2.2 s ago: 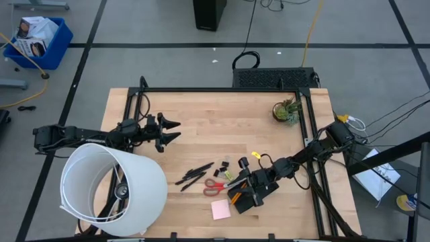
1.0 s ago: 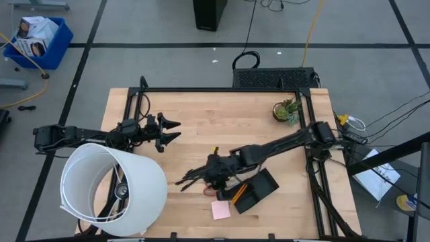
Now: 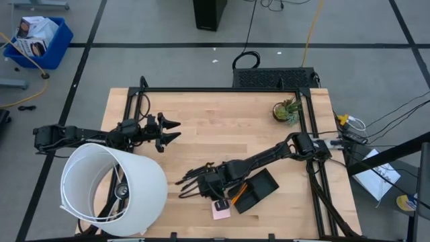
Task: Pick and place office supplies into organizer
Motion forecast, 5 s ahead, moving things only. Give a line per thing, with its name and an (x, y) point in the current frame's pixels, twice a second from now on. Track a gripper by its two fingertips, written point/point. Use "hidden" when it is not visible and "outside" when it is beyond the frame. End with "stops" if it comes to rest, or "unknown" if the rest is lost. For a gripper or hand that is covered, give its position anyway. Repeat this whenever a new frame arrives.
red-handled scissors: hidden hidden (211, 175) (209, 176) (205, 178) (210, 197) (229, 204) (246, 190) (246, 185) (241, 186) (234, 188)
black binder clip: hidden (225, 163) (223, 154) (223, 148) stops
robot's right gripper: (209, 197)/(208, 193) (209, 196)/(208, 192) (208, 193)/(208, 192) (201, 191)/(201, 190) (197, 187)/(197, 186) (207, 213)/(206, 212) (225, 224)/(225, 223) (251, 192)/(251, 191) (244, 192)/(244, 191) (239, 194)/(239, 193) (238, 194)/(237, 191)

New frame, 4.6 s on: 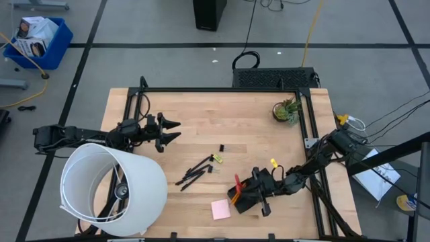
robot's right gripper: (239, 194)/(238, 192) (238, 195)/(237, 191) (243, 200)/(241, 190) (237, 180)/(237, 172) (229, 150)/(230, 142) (221, 150)/(222, 140) (220, 151)/(221, 141) (220, 150)/(221, 141) (219, 153)/(220, 144) (222, 154)/(223, 146) (216, 152)/(217, 146)

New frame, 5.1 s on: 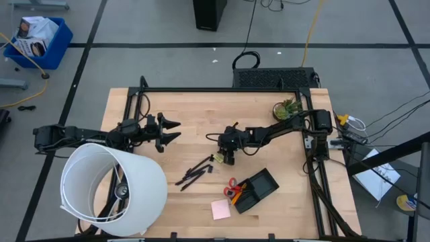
black binder clip: (222, 149) (218, 145) (224, 161) hidden hidden hidden hidden hidden hidden hidden hidden
robot's right gripper: (216, 152)/(217, 146) (213, 146)/(214, 140) (222, 165)/(220, 157) (240, 202)/(237, 194) (240, 213)/(239, 205) (241, 212)/(240, 204) (240, 209)/(240, 198) (238, 224)/(235, 213) (233, 216)/(230, 204) (222, 176)/(224, 166) (215, 140)/(220, 134)

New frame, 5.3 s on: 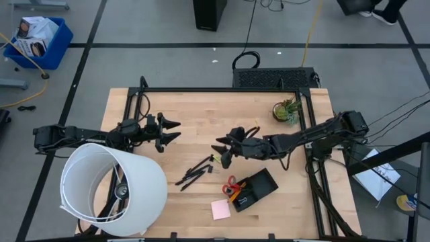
robot's right gripper: (212, 144)/(216, 138) (210, 146)/(213, 139) (214, 145)/(220, 141) (214, 160)/(220, 156) (216, 155)/(222, 151) (216, 160)/(222, 156) (216, 161)/(222, 157) (208, 159)/(213, 155) (210, 157)/(216, 154) (211, 152)/(218, 150) (214, 160)/(216, 153)

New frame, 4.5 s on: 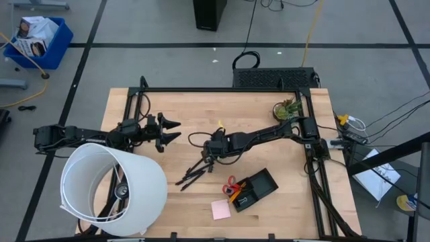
robot's right gripper: (211, 152)/(218, 150) (214, 160)/(216, 153) (214, 158)/(215, 151) (214, 159)/(216, 153) (213, 162)/(215, 156) (215, 163)/(217, 157) (212, 159)/(214, 153) (211, 155)/(213, 150) stops

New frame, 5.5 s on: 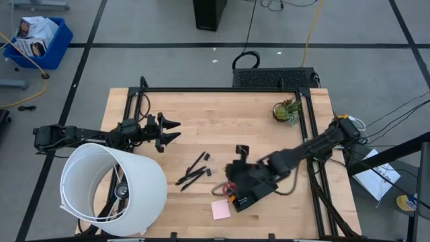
robot's right gripper: (225, 168)/(226, 167) (235, 181)/(235, 180) (241, 186)/(241, 186) (251, 199)/(252, 198) (252, 205)/(252, 204) (248, 203)/(248, 200) (245, 203)/(245, 197) (246, 207)/(246, 200) (243, 202)/(245, 197) stops

